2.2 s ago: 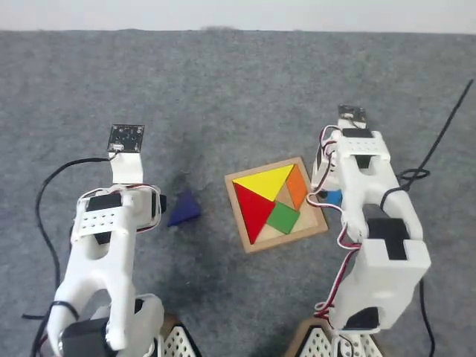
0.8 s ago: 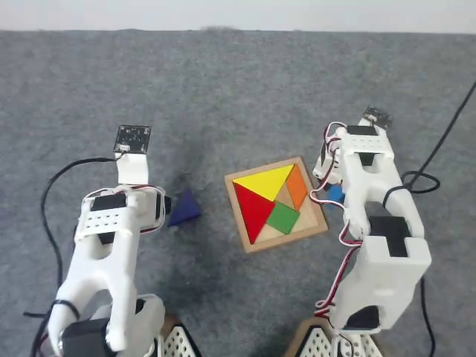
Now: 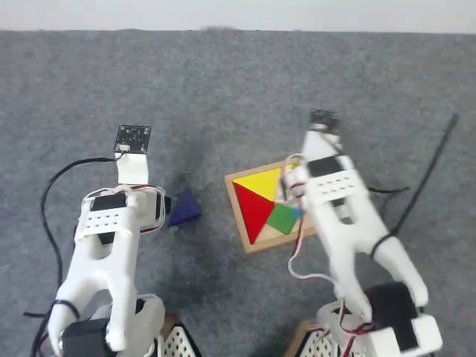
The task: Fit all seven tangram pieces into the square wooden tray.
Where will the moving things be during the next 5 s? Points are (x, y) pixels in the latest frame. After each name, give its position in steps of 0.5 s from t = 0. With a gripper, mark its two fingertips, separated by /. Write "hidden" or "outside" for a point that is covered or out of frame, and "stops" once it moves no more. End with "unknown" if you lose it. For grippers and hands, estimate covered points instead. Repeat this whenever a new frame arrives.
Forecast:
light blue triangle piece: (303, 210) (277, 219) (275, 220) (274, 222) (273, 224) (274, 229) stops
right gripper: (295, 206)/(313, 210) (267, 216)/(286, 219) (265, 219)/(284, 217) (264, 222)/(282, 216) (263, 226)/(281, 216) (265, 230)/(283, 221) (266, 231)/(284, 223) (266, 233)/(284, 224) (269, 239)/(287, 230) (274, 245)/(291, 236) (268, 244)/(283, 233)

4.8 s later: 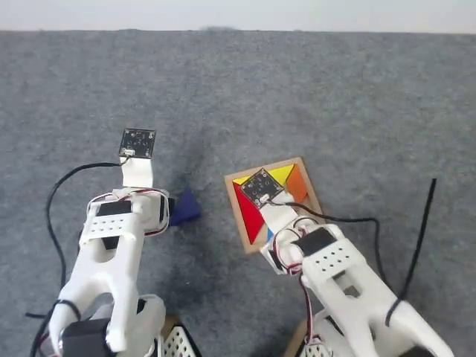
left gripper: (137, 205)/(171, 205) (138, 205)/(173, 205) (141, 205)/(175, 205) (141, 205)/(175, 205) (146, 203)/(180, 206) (159, 199)/(193, 209) (165, 200)/(198, 212) (168, 202)/(199, 215) (171, 205)/(199, 218) (179, 199)/(203, 211) (196, 193)/(216, 202)
right gripper: (269, 245)/(285, 235) (263, 243)/(278, 232) (269, 241)/(283, 231) (279, 239)/(294, 230) (288, 241)/(303, 233) (332, 244)/(348, 240) (349, 246)/(366, 244) stops

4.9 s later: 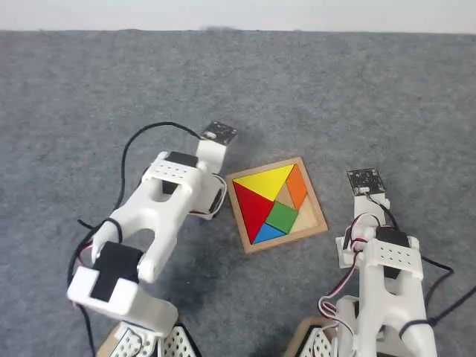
dark purple triangle piece: hidden (209, 196) (209, 197) (190, 200) (186, 200) (183, 201) (175, 199) hidden hidden hidden hidden
left gripper: (195, 193)/(215, 203) (199, 190)/(219, 199) (198, 187)/(226, 196) (172, 200)/(194, 214) (167, 197)/(190, 208) (172, 193)/(197, 204) (167, 192)/(188, 201) (189, 188)/(208, 197) (240, 190)/(259, 200) (275, 200)/(294, 210) (288, 208)/(309, 216)

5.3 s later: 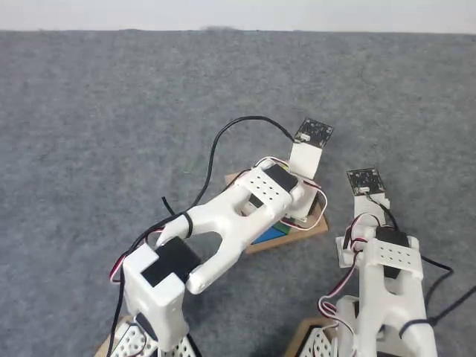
left gripper: (289, 208)/(311, 216) (292, 209)/(315, 219) (295, 209)/(318, 221) (299, 212)/(322, 225) (279, 213)/(302, 223) (223, 209)/(247, 212) (166, 206)/(191, 201) (131, 208)/(156, 200) (129, 218)/(153, 212) (126, 229)/(150, 224) (125, 235)/(148, 231)
right gripper: (349, 248)/(365, 246) (349, 248)/(365, 246) (349, 248)/(365, 246) (349, 248)/(365, 246) (348, 247)/(364, 245) (346, 245)/(361, 243) (345, 244)/(359, 241) stops

